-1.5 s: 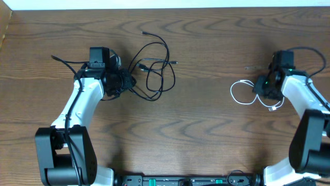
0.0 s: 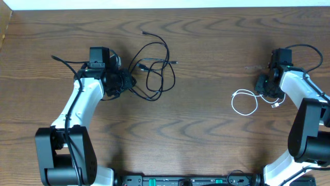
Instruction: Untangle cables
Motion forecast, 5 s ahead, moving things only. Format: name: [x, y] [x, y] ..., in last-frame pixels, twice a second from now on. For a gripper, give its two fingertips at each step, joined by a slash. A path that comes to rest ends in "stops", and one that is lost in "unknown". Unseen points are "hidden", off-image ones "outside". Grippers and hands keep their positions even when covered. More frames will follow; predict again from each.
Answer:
white cable: [255, 101] [255, 101] [255, 101] [256, 99] [260, 95] [275, 88] [291, 80] stops
black cable with large USB plug: [153, 65] [153, 65] [153, 65] [153, 65] [153, 65] [153, 65] [153, 65] [153, 65] [155, 59] [157, 53] [159, 53]
robot's left gripper: [128, 85]/[136, 81] [128, 85]/[136, 81] [128, 85]/[136, 81] [128, 85]/[136, 81] [128, 85]/[136, 81] [127, 85]/[136, 81] [127, 85]/[136, 81] [127, 85]/[136, 81] [131, 81]/[132, 81] [145, 51]/[146, 51] [146, 44]/[146, 44]
robot's right gripper: [262, 90]/[267, 91] [252, 87]/[270, 93] [249, 87]/[267, 89] [256, 92]/[263, 92] [261, 91]/[261, 91] [288, 63]/[288, 63] [305, 62]/[319, 68] [281, 56]/[291, 59] [248, 66]/[248, 66] [214, 73]/[222, 72] [190, 74]/[196, 64]

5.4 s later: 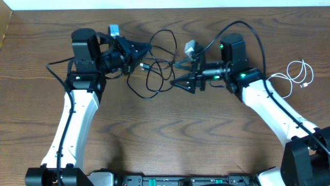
black cable with large USB plug: [161, 55] [168, 54] [176, 54] [183, 53] [217, 55] [216, 57] [260, 55] [272, 75] [279, 82] [285, 84] [289, 85]
robot's left gripper: [153, 48]/[153, 47] [162, 53]/[162, 53] [159, 54]/[161, 47] [145, 68]/[149, 65] [138, 80]/[143, 77] [138, 82]/[142, 80] stops
robot's right gripper: [169, 82]/[173, 67] [159, 78]/[162, 69] [166, 66]/[166, 66] [187, 48]/[187, 48] [201, 32]/[201, 32] [220, 16]/[220, 16] [270, 23]/[270, 23] [299, 60]/[299, 60] [310, 70]/[322, 81] [301, 74]/[317, 88] [263, 67]/[263, 67]

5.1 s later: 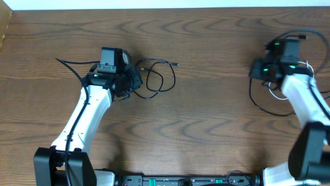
white cable: [293, 80] [294, 80] [299, 81] [303, 82] stops
black cable with large USB plug: [290, 85] [290, 85] [294, 89] [298, 94] stops
thin looped black cable: [153, 78] [153, 78] [153, 78] [153, 78] [153, 78] [153, 78] [153, 78] [155, 79] [158, 82] [162, 84] [163, 85]
robot's left gripper: [139, 82]/[140, 81] [139, 82]/[140, 81] [137, 82]/[138, 82] [135, 82]/[136, 82] [132, 80]/[133, 79] [116, 76]/[117, 75] stops
robot's right gripper: [253, 69]/[253, 69] [247, 77]/[247, 77] [283, 87]/[283, 87] [257, 75]/[263, 78] [211, 78]/[217, 78] [166, 80]/[174, 77] [156, 86]/[169, 81] [165, 86]/[165, 86] [188, 93]/[188, 93] [195, 86]/[206, 86] [163, 78]/[179, 75]

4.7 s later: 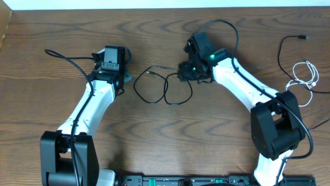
robot's right gripper: [177, 75]/[190, 74] [160, 78]/[175, 74] [158, 74]/[181, 70] [155, 74]/[178, 70] [155, 75]/[178, 70] [154, 75]/[177, 71] [154, 76]/[176, 71] [155, 79]/[177, 74] [154, 79]/[177, 74] [162, 74]/[185, 68] [162, 74]/[185, 68]

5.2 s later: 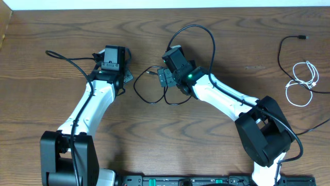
thin looped black cable: [163, 85] [163, 85] [163, 85] [163, 85] [163, 85] [163, 85] [163, 85] [163, 85] [163, 85] [162, 84] [157, 82]
robot's right gripper: [162, 74]/[185, 68] [162, 74]/[185, 68] [162, 74]/[185, 68] [162, 74]/[185, 68] [162, 74]/[185, 68] [162, 73]/[185, 68] [161, 74]/[184, 68] [166, 74]/[166, 74] [160, 73]/[172, 71] [158, 77]/[166, 76] [156, 78]/[156, 78]

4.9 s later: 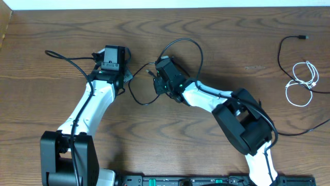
thin looped black cable: [158, 82] [154, 81] [154, 81] [152, 81] [150, 81] [150, 81] [150, 82] [150, 82] [150, 84] [148, 90] [146, 97]
robot's left gripper: [116, 75]/[118, 74] [108, 78]/[110, 77] [101, 81]/[105, 78] [98, 83]/[106, 76] [98, 84]/[107, 76] [98, 84]/[107, 76] [98, 84]/[107, 76] [97, 84]/[108, 75] [82, 98]/[94, 81] stops
robot's right gripper: [158, 80]/[158, 80] [152, 68]/[152, 68] [142, 87]/[152, 79] [139, 99]/[153, 87] [139, 106]/[139, 105] [143, 95]/[143, 95] [134, 93]/[149, 73] [134, 101]/[144, 85] [138, 106]/[143, 97] [141, 96]/[141, 96] [128, 91]/[141, 71]

